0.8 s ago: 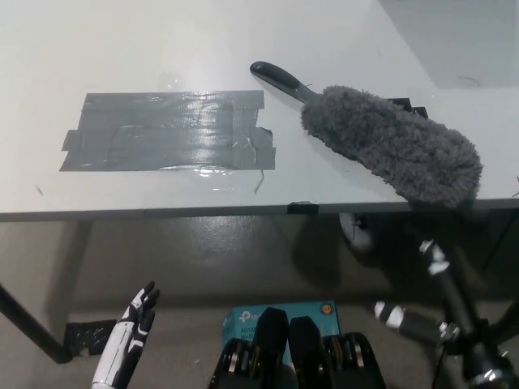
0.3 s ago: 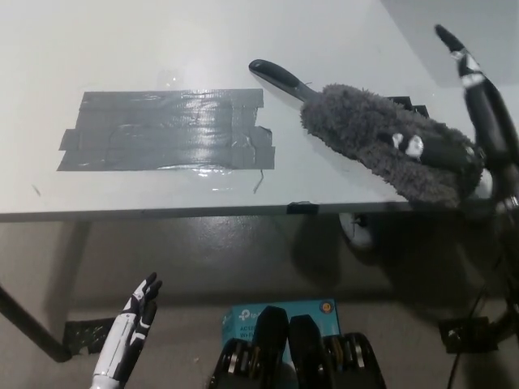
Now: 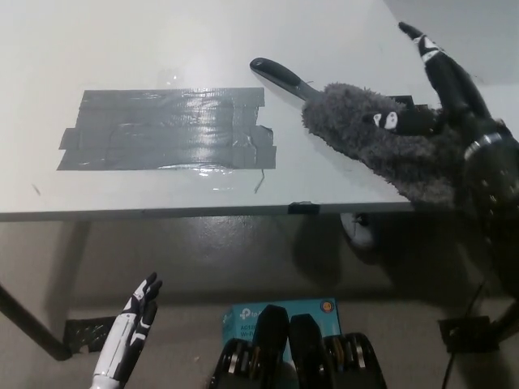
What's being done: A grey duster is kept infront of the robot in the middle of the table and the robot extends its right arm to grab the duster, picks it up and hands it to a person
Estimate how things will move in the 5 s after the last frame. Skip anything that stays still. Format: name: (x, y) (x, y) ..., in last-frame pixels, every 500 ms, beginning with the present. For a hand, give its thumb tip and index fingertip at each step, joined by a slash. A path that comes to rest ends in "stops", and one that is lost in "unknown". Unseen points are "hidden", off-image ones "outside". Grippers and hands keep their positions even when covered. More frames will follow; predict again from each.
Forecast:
grey fluffy duster: (376, 136) (376, 136) (377, 136) (377, 136) (376, 135) (370, 132) (360, 134) (351, 122) (344, 133) (329, 162) (320, 156)
left robot hand: (153, 301)/(155, 273) (156, 297)/(157, 268) (157, 292)/(158, 263) (157, 287)/(158, 259) (157, 280)/(158, 252) (157, 276)/(159, 249) (158, 273)/(160, 245) (158, 274)/(160, 246) (158, 275)/(160, 248) stops
right robot hand: (363, 119)/(400, 23) (338, 142)/(357, 64) (341, 165)/(369, 109) (341, 163)/(369, 111) (358, 152)/(369, 109) (356, 148)/(368, 109) (349, 140)/(369, 116) (339, 116)/(361, 107) (330, 120)/(352, 119) (315, 146)/(337, 146) (310, 135)/(332, 142)
human hand: outside outside outside outside outside outside outside outside outside (301, 64)/(278, 80) (305, 45)/(281, 58)

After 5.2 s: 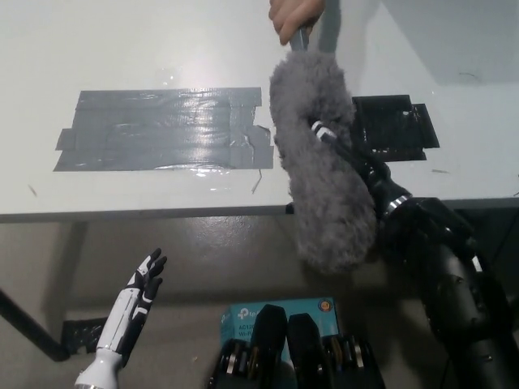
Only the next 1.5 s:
right robot hand: (311, 122)/(333, 132) (334, 100)/(285, 59) (372, 212)/(356, 144) (370, 269)/(377, 207)

